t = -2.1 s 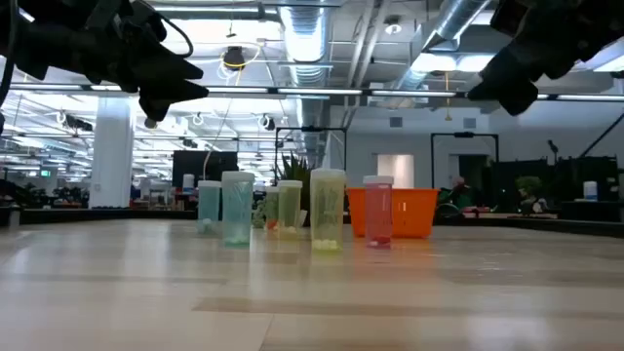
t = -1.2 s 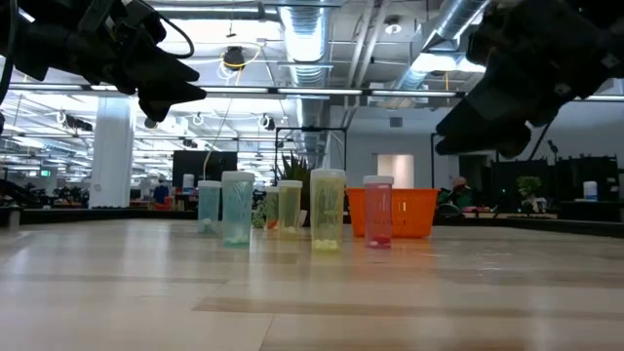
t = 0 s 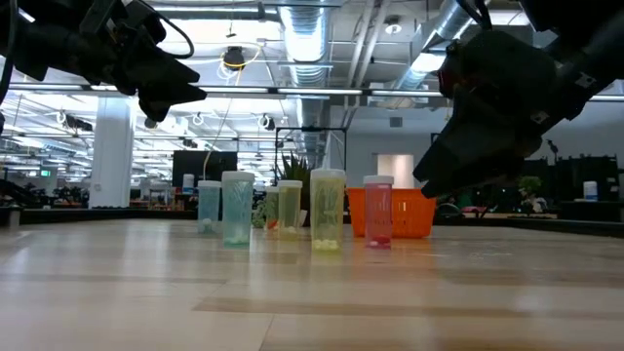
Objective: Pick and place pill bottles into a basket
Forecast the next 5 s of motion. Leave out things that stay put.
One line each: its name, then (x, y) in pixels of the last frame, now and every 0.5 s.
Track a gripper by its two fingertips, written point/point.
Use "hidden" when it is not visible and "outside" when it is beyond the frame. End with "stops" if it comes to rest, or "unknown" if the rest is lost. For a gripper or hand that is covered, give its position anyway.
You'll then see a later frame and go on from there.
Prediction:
robot's right gripper: (415, 178)/(423, 194) (431, 186)/(422, 193) (412, 175)/(406, 183) (403, 160)/(396, 169) (398, 157)/(393, 166) (381, 148)/(380, 159) (369, 131)/(368, 146) (360, 160)/(358, 168) (366, 173)/(364, 179) (368, 187)/(367, 192) (369, 190)/(368, 193)

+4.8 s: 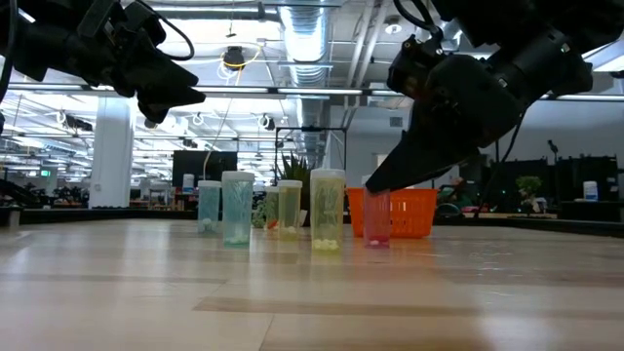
pink pill bottle: (376, 212) (376, 211) (372, 203) (369, 189) (367, 154) (372, 143) (382, 167) (379, 185) (375, 196) (374, 206) (373, 208)
robot's left gripper: (205, 99)/(198, 85) (205, 100)/(198, 85) (205, 100)/(198, 85) (205, 100)/(199, 85) (207, 93)/(201, 78) (207, 94)/(201, 78) (207, 93)/(202, 77) (208, 90)/(202, 75) (208, 91)/(202, 75) (207, 94)/(201, 79) (205, 125)/(197, 117)
robot's right gripper: (369, 189)/(368, 193) (369, 190)/(368, 192) (363, 185)/(361, 188) (361, 172)/(359, 175) (356, 138)/(353, 141) (363, 111)/(364, 113) (374, 153)/(378, 155) (367, 176)/(371, 177) (364, 183)/(368, 183) (363, 181)/(369, 182) (364, 164)/(369, 166)

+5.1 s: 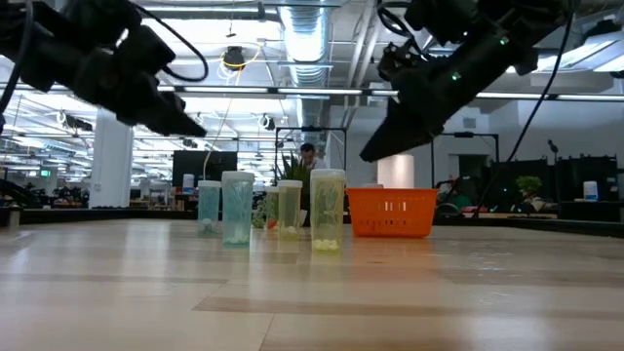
robot's left gripper: (205, 137)/(195, 133) (210, 172)/(199, 171) (210, 180)/(197, 178) (211, 179)/(197, 179) (219, 173)/(202, 173) (215, 178)/(199, 177) (215, 178)/(199, 176) (219, 173)/(203, 171) (223, 197)/(208, 198) (233, 211)/(218, 214) (232, 210)/(219, 212)
robot's right gripper: (363, 158)/(368, 160) (369, 148)/(373, 151) stops

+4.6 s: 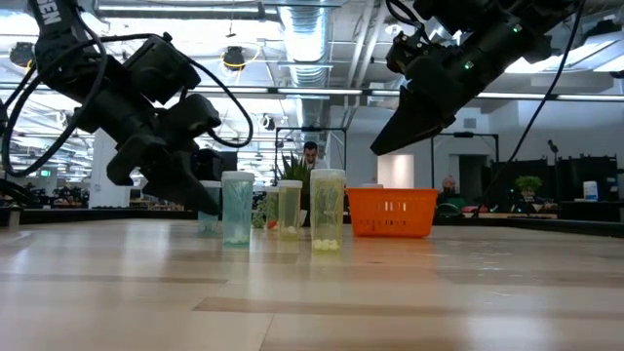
small blue pill bottle: (209, 208) (209, 208) (209, 208) (211, 206) (216, 201) (229, 189) (258, 137) (281, 97) (288, 85) (292, 80) (295, 75)
robot's left gripper: (232, 211)/(217, 213) (231, 210)/(220, 212) (232, 208)/(223, 208) (231, 208)/(224, 208) (237, 202)/(230, 201) (249, 190)/(243, 189) (275, 138)/(269, 135) (303, 90)/(298, 87) (308, 84)/(305, 81) (312, 78)/(310, 73) (314, 72)/(312, 67)
robot's right gripper: (373, 150)/(375, 153) (373, 151)/(376, 153) (373, 151)/(376, 153) (373, 151)/(376, 153) (373, 151)/(376, 153) (373, 151)/(376, 153) (365, 140)/(368, 144) (343, 105)/(349, 115) (334, 88)/(341, 101) (333, 82)/(342, 95) (319, 95)/(330, 105)

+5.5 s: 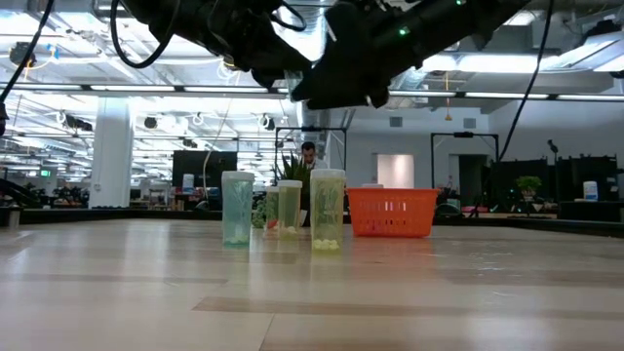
small blue pill bottle: (292, 77) (292, 77) (293, 77) (293, 77) (294, 78) (298, 87) (320, 109) (346, 127) (359, 148) (370, 160) (369, 167)
robot's left gripper: (312, 74)/(310, 69) (312, 74)/(310, 68) (313, 74)/(310, 68) (313, 74)/(310, 69) (316, 68)/(312, 60) (324, 36)/(320, 24) (302, 7)/outside (281, 41)/(277, 27) (273, 57)/(269, 44) stops
robot's right gripper: (294, 97)/(308, 106) (291, 95)/(305, 103) (288, 88)/(297, 95) (290, 89)/(295, 93) (289, 89)/(295, 93) (293, 98)/(298, 102) (318, 118)/(322, 120) (346, 147)/(352, 149) (359, 162)/(366, 164) (363, 174)/(370, 177) (360, 187)/(367, 190)

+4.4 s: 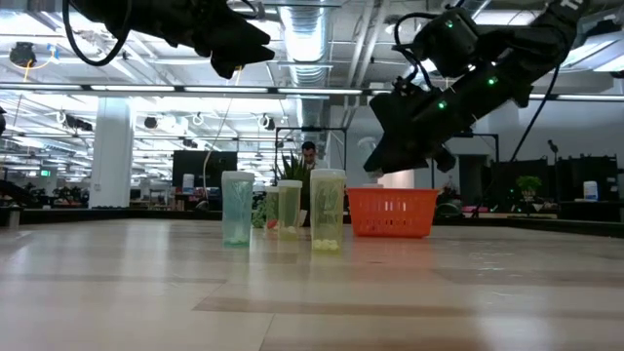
small blue pill bottle: (371, 158) (370, 166) (369, 174) (368, 181) hidden hidden hidden hidden hidden hidden hidden
robot's left gripper: (273, 57)/(269, 44) (273, 57)/(269, 44) (273, 57)/(269, 44) (273, 57)/(269, 44) (273, 57)/(269, 44) (273, 57)/(269, 44) (273, 57)/(269, 44) (272, 58)/(270, 46) (218, 64)/(212, 49) (174, 111)/(154, 96) (157, 113)/(129, 100)
robot's right gripper: (365, 170)/(372, 173) (360, 187)/(368, 190) (360, 190)/(367, 193) (360, 191)/(367, 194) (360, 191)/(367, 193) (358, 190)/(369, 194) (359, 182)/(368, 187) (363, 103)/(367, 113) (375, 84)/(376, 98) (363, 122)/(364, 142) (377, 134)/(376, 152)

